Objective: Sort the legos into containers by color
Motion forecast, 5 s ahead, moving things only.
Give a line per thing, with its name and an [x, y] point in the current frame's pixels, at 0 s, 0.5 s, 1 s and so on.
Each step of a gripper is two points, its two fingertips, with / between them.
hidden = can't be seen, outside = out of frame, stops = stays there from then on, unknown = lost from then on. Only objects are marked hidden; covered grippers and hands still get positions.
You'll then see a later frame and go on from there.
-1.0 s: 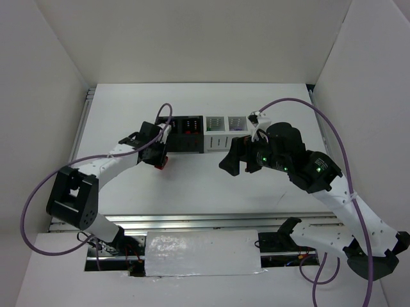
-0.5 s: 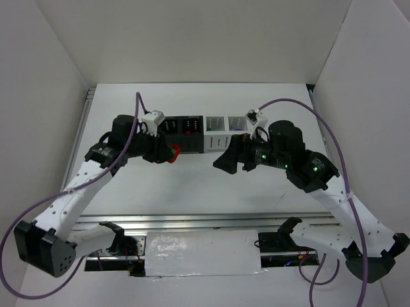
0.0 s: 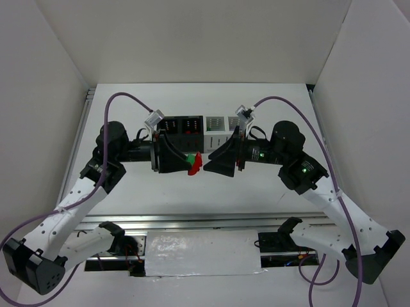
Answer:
red lego piece: [195, 164] [199, 165] [203, 160] [208, 154] [198, 128] [191, 126] [190, 131] stops
green lego brick: [190, 160] [192, 160] [184, 148] [177, 137] [160, 140] [157, 144] [177, 138] [203, 128] [216, 125] stops
robot's left gripper: [191, 161]/[191, 166] [195, 163]/[194, 168] [196, 161]/[196, 165] [176, 140]/[182, 141] [157, 141]/[164, 142] [151, 148]/[159, 149] [169, 140]/[177, 141] [206, 121]/[215, 122] [204, 121]/[223, 123] [192, 110]/[213, 112] [86, 128]/[115, 119]
robot's right gripper: [203, 165]/[208, 155] [199, 159]/[201, 153] [199, 160]/[201, 155] [208, 149]/[212, 146] [194, 115]/[202, 115] [184, 117]/[202, 117] [210, 101]/[232, 107] [260, 133]/[281, 142] [259, 144]/[281, 152] [259, 143]/[281, 148] [292, 140]/[318, 146]

